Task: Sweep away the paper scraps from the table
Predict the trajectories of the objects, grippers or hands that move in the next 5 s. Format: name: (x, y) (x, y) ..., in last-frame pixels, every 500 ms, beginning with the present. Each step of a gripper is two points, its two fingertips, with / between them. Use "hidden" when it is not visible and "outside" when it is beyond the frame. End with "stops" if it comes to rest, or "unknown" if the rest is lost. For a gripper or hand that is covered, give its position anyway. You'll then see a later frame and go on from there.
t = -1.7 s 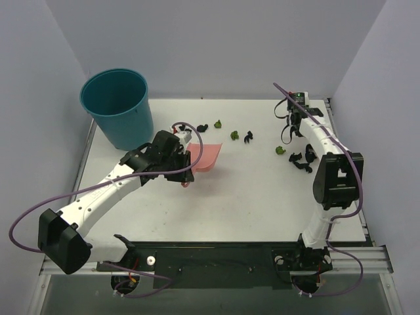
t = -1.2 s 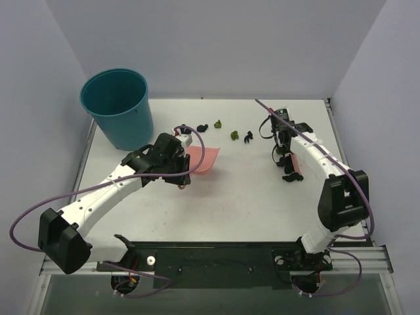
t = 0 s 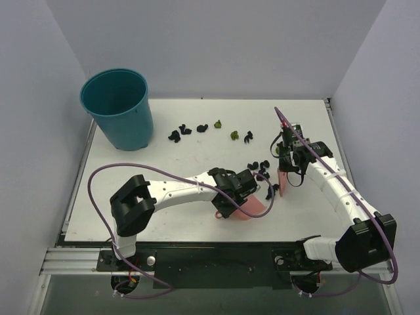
pink dustpan: (247, 207) (245, 201) (242, 196) (240, 192) (238, 187) (237, 183) (235, 170) (226, 136) (216, 103) (188, 69) (153, 63)
pink hand brush: (282, 179) (273, 168) (275, 150) (261, 156) (253, 160) (253, 157) (257, 153) (264, 156) (270, 160) stops
black paper scrap: (255, 167) hidden (253, 169) (249, 172) (244, 176) (241, 175) (238, 166) (226, 133) (214, 101) (185, 67) (149, 63)
black paper scrap: (264, 170) (260, 168) (260, 167) (255, 171) (248, 176) (245, 176) (241, 167) (231, 134) (220, 102) (192, 67) (156, 61)
black paper scrap: (272, 191) (256, 189) (249, 186) (249, 183) (247, 180) (243, 180) (238, 171) (227, 139) (216, 108) (187, 74) (153, 69)
robot's left gripper: (221, 211)/(226, 216) (222, 206)/(226, 211) (218, 200)/(223, 205) (216, 196)/(221, 201) (215, 192)/(220, 196) (214, 191)/(219, 195) (215, 185)/(220, 189) (213, 164)/(219, 167) (201, 132)/(208, 134) (178, 95)/(185, 94) (155, 90)/(160, 87)
robot's right gripper: (284, 169)/(284, 169) (268, 168)/(268, 168) (278, 139)/(278, 139) (259, 146)/(260, 146) (251, 158)/(251, 157) (254, 154)/(254, 153) (269, 140)/(269, 140) (280, 151)/(280, 151) (278, 154)/(279, 154) (276, 154)/(276, 154) (274, 155)/(274, 155)

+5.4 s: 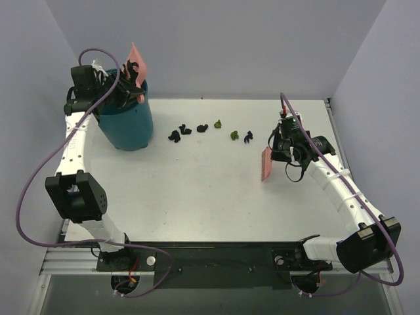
pink dustpan: (136, 70) (121, 62) (114, 59) (114, 57) (147, 62) (189, 131) (203, 168) (210, 184) (207, 184) stops
pink hand brush: (267, 163) (266, 164) (268, 162) (291, 152) (294, 146) (268, 152) (256, 154) (261, 141) (265, 131) (267, 127) (260, 128)
green paper scrap: hidden hidden hidden (280, 150) (280, 150) (258, 148) (244, 154) stops
black paper scrap: (130, 68) (118, 70) hidden hidden hidden hidden hidden hidden hidden hidden hidden
robot's left gripper: (140, 95)/(143, 90) (131, 86)/(131, 80) (128, 81)/(126, 75) (127, 81)/(125, 75) (151, 88)/(154, 84) (183, 154)/(189, 153) (189, 188)/(196, 189) (191, 199)/(197, 202) (184, 200)/(197, 204) (183, 202)/(194, 206) (187, 199)/(197, 202)
robot's right gripper: (272, 155)/(273, 155) (270, 156)/(271, 156) (272, 154)/(273, 154) (291, 138)/(291, 138) (291, 134)/(291, 134) (261, 142)/(261, 142) (256, 147)/(256, 146) (264, 131)/(264, 131) (267, 121)/(267, 121) (268, 116)/(268, 116) (257, 117)/(258, 117)

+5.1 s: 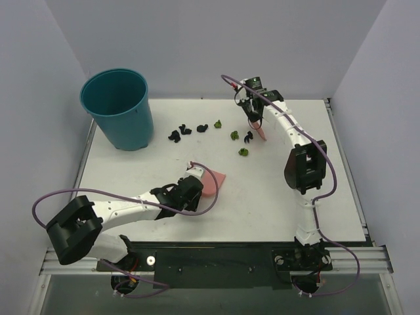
pink dustpan: (207, 184) (211, 182) (222, 179) (226, 179) (221, 177) (218, 175) (217, 172) (217, 168) (215, 165) (214, 159) (210, 131)
pink hand brush: (259, 128) (251, 133) (246, 142) (235, 157) (238, 139) (242, 122) (235, 134) (224, 151) (231, 145) (240, 142) (261, 153)
green paper scrap: (243, 152) (243, 152) (242, 155) hidden hidden (214, 168) (213, 165) (213, 161) (212, 159) (210, 155) (204, 130)
green paper scrap: (234, 135) (234, 135) (234, 135) hidden (234, 135) (234, 135) (228, 142) (215, 159) (213, 156) (211, 152) (204, 128)
black paper scrap: (248, 137) (248, 140) (247, 153) (230, 170) (222, 171) (219, 167) (218, 165) (217, 165) (217, 162) (216, 156) (209, 133)
robot's left gripper: (188, 198)/(197, 202) (193, 197)/(199, 199) (202, 189)/(208, 192) (206, 188)/(211, 191) (201, 186)/(207, 189) (198, 185)/(204, 188) (197, 181)/(203, 183) (198, 180)/(203, 182) (199, 179)/(204, 181) (198, 175)/(204, 177) (197, 153)/(204, 153)
robot's right gripper: (254, 118)/(254, 118) (245, 125)/(246, 124) (244, 134)/(245, 134) (235, 148)/(235, 147) (241, 128)/(241, 128) (240, 116)/(241, 116) (231, 125)/(231, 124) (222, 143)/(223, 143) (229, 142)/(229, 142) (242, 132)/(242, 131) (263, 147)/(264, 147)

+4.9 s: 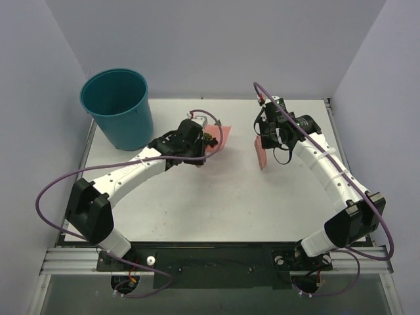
pink dustpan: (214, 141) (196, 91) (154, 66) (134, 69) (123, 64) (113, 65) (111, 66) (114, 68) (128, 78) (147, 86) (154, 95)
pink hand brush: (261, 152) (258, 159) (254, 163) (252, 165) (251, 166) (250, 166) (250, 165) (251, 164) (229, 144) (192, 118) (182, 126)
green paper scrap: (207, 139) (188, 95) (148, 73) (127, 79) hidden hidden hidden hidden hidden hidden hidden
green paper scrap: (207, 136) (188, 92) (150, 69) (125, 76) (121, 81) hidden hidden hidden hidden hidden hidden
black paper scrap: (213, 142) (195, 97) (154, 74) (129, 83) hidden hidden hidden hidden hidden hidden hidden
robot's left gripper: (198, 158)/(205, 159) (187, 116)/(193, 115) (153, 92)/(158, 88) (138, 94)/(139, 88) (132, 89)/(130, 83) (124, 88)/(121, 82) (122, 88)/(117, 83) (124, 91)/(121, 85) (132, 100)/(133, 94) (150, 115)/(155, 111) (152, 120)/(157, 116)
robot's right gripper: (264, 144)/(264, 144) (260, 152)/(261, 152) (257, 155)/(257, 155) (254, 156)/(255, 156) (253, 158)/(253, 157) (251, 157)/(252, 157) (251, 156)/(252, 156) (251, 156)/(252, 156) (235, 135)/(235, 135) (191, 109)/(191, 110) (192, 124)/(192, 124)

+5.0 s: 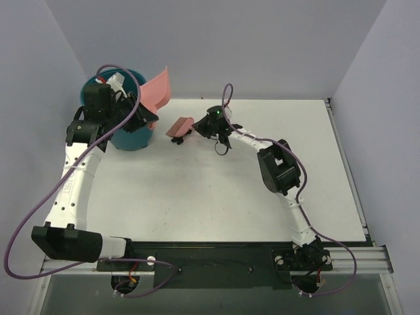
pink dustpan: (155, 95) (163, 103) (164, 105) (170, 117) (187, 139) (182, 147) (173, 159) (182, 173) (195, 186) (210, 188) (216, 184)
pink hand brush: (182, 127) (214, 142) (212, 114) (218, 113) (233, 135) (223, 132) (195, 147) (215, 155) (241, 146) (263, 135) (253, 142)
green paper scrap: hidden (218, 124) (218, 124) (218, 124) hidden (232, 156) hidden hidden (248, 156) stops
black paper scrap: hidden hidden (227, 141) (227, 141) (229, 149) (230, 166) stops
black paper scrap: (186, 131) (216, 148) (220, 150) (220, 150) (219, 151) (216, 156) (218, 156) (230, 158) (236, 157) stops
black paper scrap: (179, 140) (204, 153) (204, 156) (204, 156) (204, 156) (204, 156) (204, 156) hidden hidden (225, 158) (227, 159)
black paper scrap: (175, 139) (197, 155) (192, 157) (192, 157) (192, 157) (192, 157) (192, 157) hidden hidden (221, 163) (221, 163)
robot's left gripper: (152, 120)/(157, 117) (158, 127)/(164, 124) (159, 129)/(165, 127) (162, 141)/(169, 139) (175, 160)/(183, 160) (168, 167)/(175, 167) (155, 179)/(163, 178) (162, 187)/(169, 188) (175, 198)/(182, 201) (190, 195)/(196, 198) (196, 189)/(201, 192)
robot's right gripper: (193, 125)/(194, 126) (226, 143)/(226, 143) (225, 117)/(225, 117) (227, 114)/(227, 114) (246, 147)/(247, 147) (235, 126)/(235, 126) (203, 147)/(203, 147) (236, 155)/(236, 156) (257, 130)/(257, 130) (268, 132)/(268, 132) (251, 134)/(251, 134)

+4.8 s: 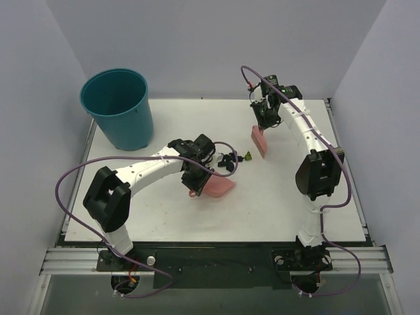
pink dustpan: (215, 186) (219, 179) (220, 175) (219, 169) (218, 155) (206, 111) (177, 73) (142, 63) (125, 63) (117, 62) (109, 61)
pink hand brush: (259, 139) (242, 148) (232, 152) (230, 149) (250, 136) (261, 147) (261, 157) (255, 158) (254, 159) stops
green paper scrap: (248, 156) (240, 162) (229, 164) (225, 167) (224, 157) (213, 115) (184, 76) (144, 70) (125, 74) hidden hidden
black paper scrap: (230, 167) (229, 168) (222, 173) (218, 170) (217, 159) (206, 118) (177, 81) (138, 73) (119, 76) hidden hidden
black paper scrap: (236, 157) (232, 160) (225, 163) (222, 162) (220, 150) (208, 107) (176, 69) (133, 60) (112, 69) hidden hidden
black paper scrap: (227, 158) (227, 160) (222, 163) (219, 164) (218, 153) (205, 111) (175, 74) (134, 66) (114, 73) hidden hidden
black paper scrap: (221, 163) (222, 161) (220, 167) (217, 167) (215, 156) (203, 115) (173, 79) (133, 71) (115, 76) hidden hidden
robot's left gripper: (194, 191)/(199, 195) (197, 186)/(202, 189) (198, 183)/(204, 186) (199, 182)/(205, 185) (201, 173)/(207, 176) (198, 142)/(205, 143) (174, 91)/(180, 89) (147, 94)/(149, 89) (134, 85)/(133, 80) (130, 83)/(127, 77) (125, 81)/(120, 75)
robot's right gripper: (260, 129)/(261, 129) (240, 138)/(241, 138) (232, 143)/(233, 143) (234, 141)/(234, 141) (252, 126)/(252, 125) (274, 141)/(275, 141) (267, 152)/(267, 152) (263, 153)/(263, 153) (260, 154)/(260, 154) stops

